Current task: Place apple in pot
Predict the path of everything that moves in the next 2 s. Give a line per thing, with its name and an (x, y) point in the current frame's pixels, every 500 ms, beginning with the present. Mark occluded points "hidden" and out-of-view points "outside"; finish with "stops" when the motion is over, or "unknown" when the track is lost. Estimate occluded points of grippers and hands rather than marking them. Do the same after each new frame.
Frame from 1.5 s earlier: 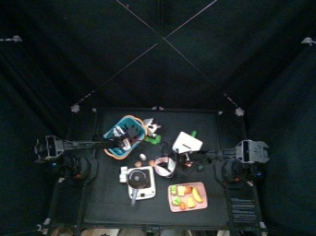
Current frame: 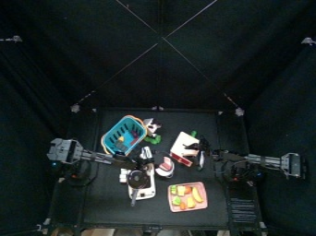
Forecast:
robot's left gripper: (158, 161) (159, 168) (161, 170) stops

